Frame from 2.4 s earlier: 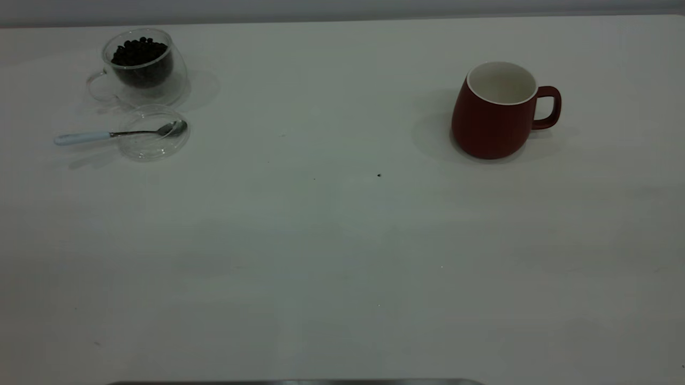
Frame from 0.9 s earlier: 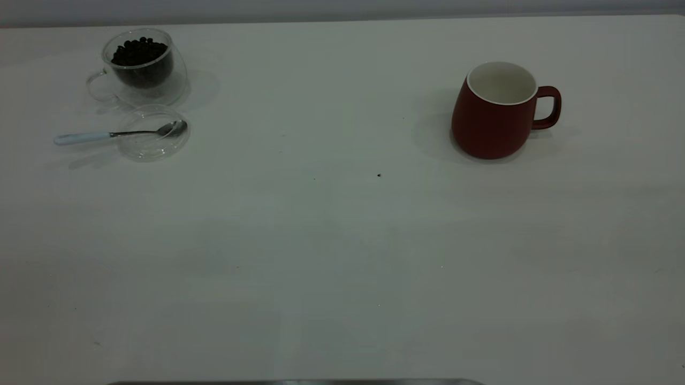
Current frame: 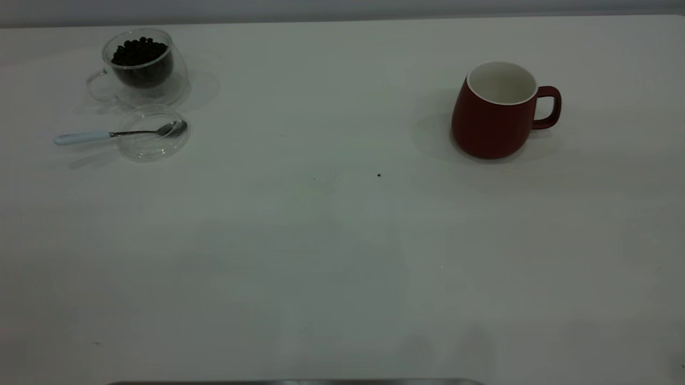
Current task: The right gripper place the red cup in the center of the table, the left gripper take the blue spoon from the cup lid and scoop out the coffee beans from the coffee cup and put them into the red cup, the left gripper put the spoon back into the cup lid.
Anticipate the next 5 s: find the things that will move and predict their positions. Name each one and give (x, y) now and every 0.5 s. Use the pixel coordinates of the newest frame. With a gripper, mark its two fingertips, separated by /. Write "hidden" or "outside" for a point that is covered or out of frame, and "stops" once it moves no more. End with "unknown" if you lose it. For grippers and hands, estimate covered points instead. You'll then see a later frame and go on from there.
red cup: (502, 110) (502, 110) (502, 110) (502, 110) (498, 111) (479, 115) (430, 119) (374, 122) (330, 126) stops
robot's right gripper: outside outside (549, 13)/(590, 37) (558, 46)/(579, 88) (540, 76)/(550, 116) (523, 85)/(530, 124) (467, 106)/(473, 144) (388, 93)/(395, 132) (362, 100)/(370, 139) (376, 93)/(391, 131) (425, 5)/(463, 29)

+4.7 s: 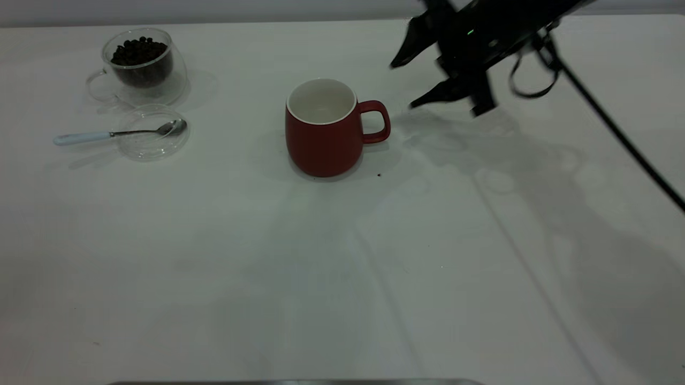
robot's right gripper: (398, 65)/(415, 103) outside outside outside outside outside outside outside outside outside outside

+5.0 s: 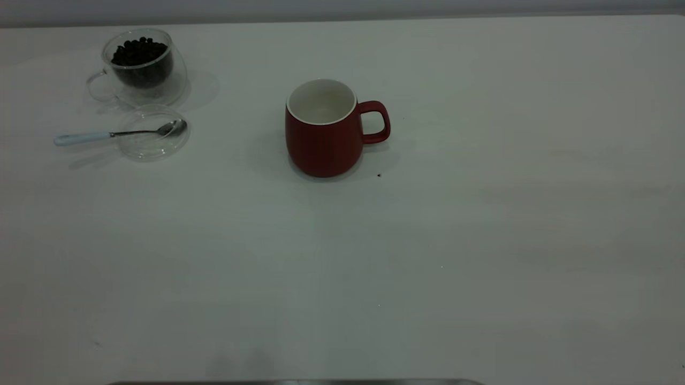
robot's left gripper: outside outside outside outside outside outside/(34, 128) (18, 141)/(55, 126) outside (22, 152)/(38, 123) (52, 163)/(63, 131) (59, 162)/(67, 131)

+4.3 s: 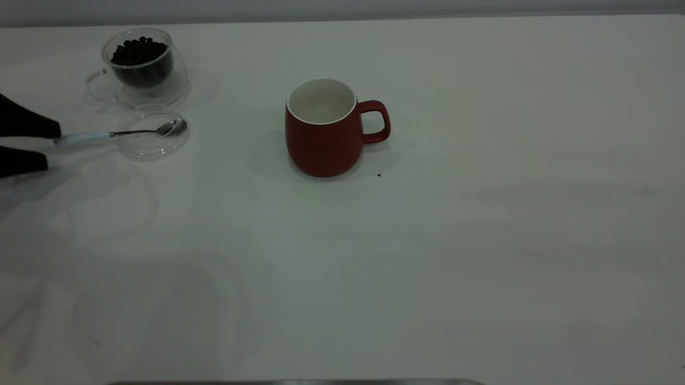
blue-handled spoon: (121, 134) (121, 134) (121, 134) (122, 133) (123, 132) (125, 128) (108, 106) (63, 16) (68, 45) (105, 60) (87, 53)
robot's left gripper: (44, 161)/(57, 130) (56, 158)/(65, 126) (59, 155)/(65, 130) (61, 153)/(67, 128) (68, 148)/(71, 134) (70, 142)/(71, 135) (47, 114)/(49, 107) outside (7, 41)/(10, 34) (51, 63)/(54, 56) (24, 60)/(25, 52)

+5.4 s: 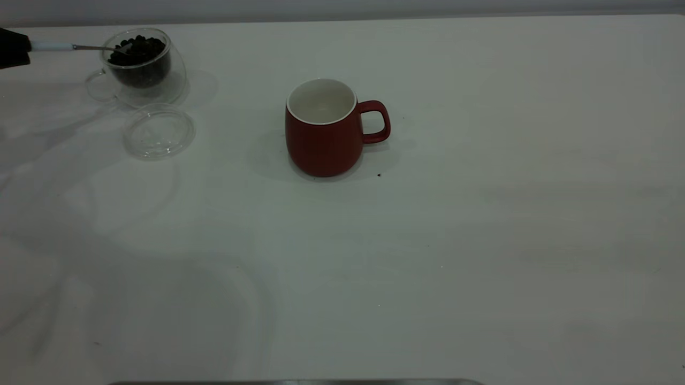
blue-handled spoon: (84, 47) (58, 39) (62, 29) (93, 30) (154, 41) (203, 49) (242, 61) (262, 73) (257, 83) (260, 68) (260, 70)
robot's left gripper: (25, 54)/(26, 46) outside outside (26, 41)/(24, 32) (90, 47)/(90, 38) (140, 50)/(141, 42) (182, 59)/(183, 51) (201, 68)/(202, 61) (199, 76)/(201, 71) (202, 59)/(204, 56) (202, 62)/(203, 61)

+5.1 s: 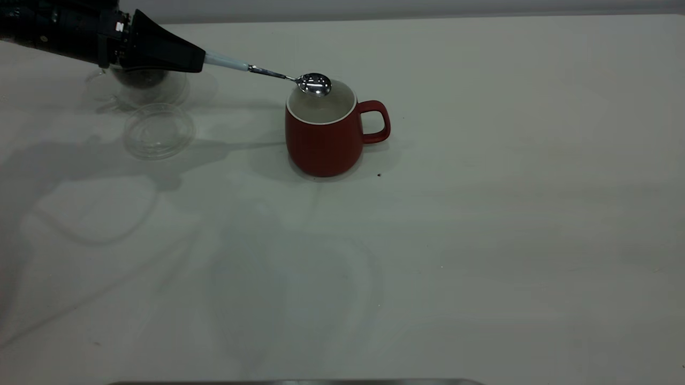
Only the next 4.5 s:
blue-handled spoon: (260, 71) (241, 39) (96, 66) (71, 92) (105, 110) (131, 118) (141, 126) (147, 130) (147, 129) (150, 122)
clear glass cup lid: (158, 133) (158, 133) (158, 133) (158, 133) (158, 133) (163, 131) (169, 128) (175, 126) stops
robot's left gripper: (202, 62)/(203, 62) (180, 25)/(181, 22) outside (1, 100)/(2, 93) (46, 115)/(49, 108) (71, 114)/(74, 107) (84, 135)/(87, 128) (93, 155)/(97, 146) (93, 157)/(101, 134) (95, 138)/(98, 112)

